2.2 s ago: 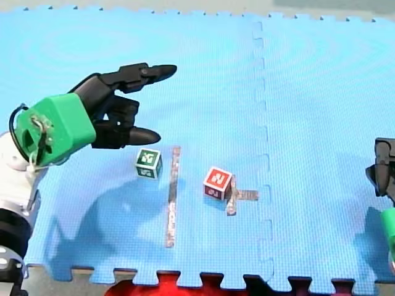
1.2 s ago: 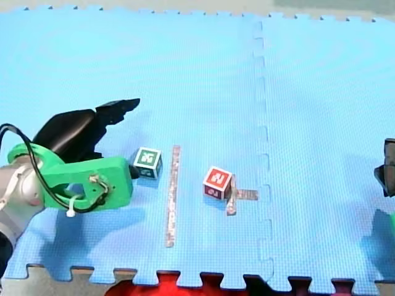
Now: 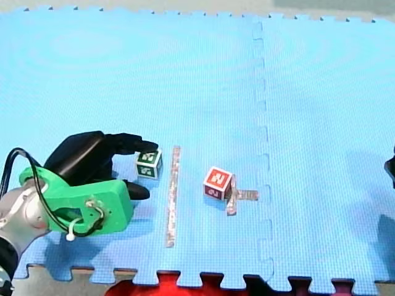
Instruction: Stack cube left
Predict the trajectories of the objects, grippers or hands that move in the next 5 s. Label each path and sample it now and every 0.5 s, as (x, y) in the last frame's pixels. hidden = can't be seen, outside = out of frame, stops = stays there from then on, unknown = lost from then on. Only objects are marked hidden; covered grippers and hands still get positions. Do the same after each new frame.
green cube: (149, 163) (147, 158) (151, 150) (155, 152) (160, 155) (160, 155) (163, 151) (171, 142) stops
robot's left hand: (128, 191) (116, 185) (112, 186) (114, 184) (122, 172) (122, 173) (127, 177) (147, 168) (150, 165) (149, 147) (148, 145)
robot's right hand: (382, 154) (381, 157) (381, 160) (379, 162) (378, 162) (373, 164) (371, 165) (373, 166) (374, 167) (378, 166) (380, 165)

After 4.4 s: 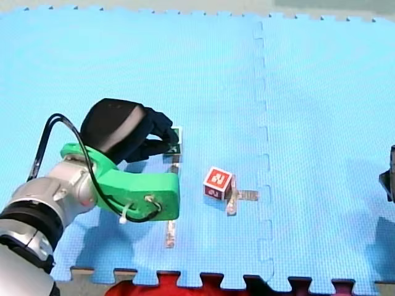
robot's left hand: (148, 147) (148, 146) (156, 154) (153, 141) (149, 141) (150, 145) (154, 151) (154, 164) (153, 170) (154, 170) (152, 165)
robot's right hand: (376, 166) (380, 165) (379, 166) (378, 168) (379, 169) (383, 169) (384, 167) (387, 166) (390, 167) stops

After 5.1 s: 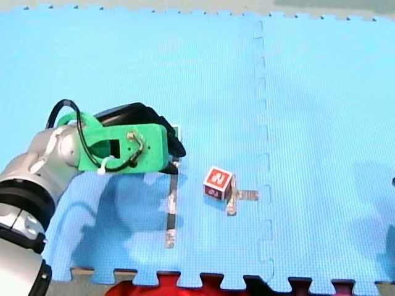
robot's left hand: (151, 169) (143, 182) (168, 142) (158, 112) (148, 128) (142, 137) (145, 129) (148, 133) (147, 142) (149, 148) (151, 150)
robot's right hand: (390, 170) (388, 170) (384, 171) (381, 167) (379, 168) (387, 171) (387, 172) (388, 171) (389, 171) (392, 172) (394, 172)

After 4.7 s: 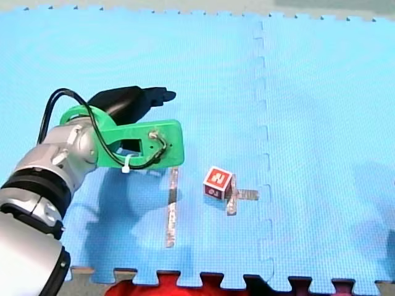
green cube: hidden hidden (170, 139) (170, 139) (170, 137) (170, 135) hidden hidden hidden (165, 163) (165, 163)
robot's left hand: (150, 148) (153, 153) (157, 154) (160, 155) (151, 166) (151, 166) (153, 153) (149, 154) (147, 154) (147, 132) (154, 118)
robot's right hand: (392, 172) (394, 174) (392, 178) (390, 176) (389, 178) (393, 185) (394, 185) (394, 185) (390, 183) (383, 183) (380, 185)

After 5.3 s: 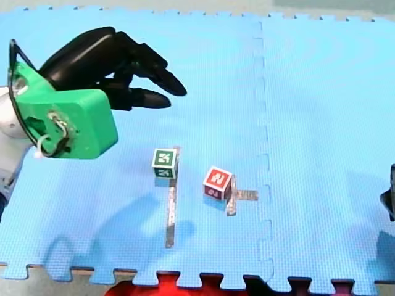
green cube: (165, 163) (165, 163) (165, 163) (165, 163) (165, 162) (166, 161) (168, 167) (168, 167) (168, 164) (177, 151) (187, 136)
robot's left hand: (141, 103) (136, 139) (135, 169) (136, 180) (137, 181) (139, 182) (139, 189) (142, 182) (143, 180) (138, 179) (156, 141)
robot's right hand: (377, 186) (382, 185) (385, 185) (388, 183) (387, 182) (388, 183) (389, 187) (390, 188) (393, 187) (392, 187) (386, 187)

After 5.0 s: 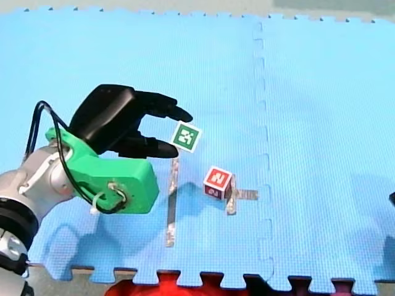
green cube: (186, 137) (195, 122) (204, 114) (224, 146) (225, 163) (221, 172) (216, 168) (215, 167) (215, 166) stops
robot's left hand: (154, 146) (158, 115) (176, 129) (194, 158) (196, 173) (192, 182) (187, 179) (185, 178) (185, 177) (185, 176) (188, 176)
robot's right hand: (386, 187) (379, 187) (376, 187) (378, 187) (378, 187) (380, 188) (380, 189) (380, 190) stops

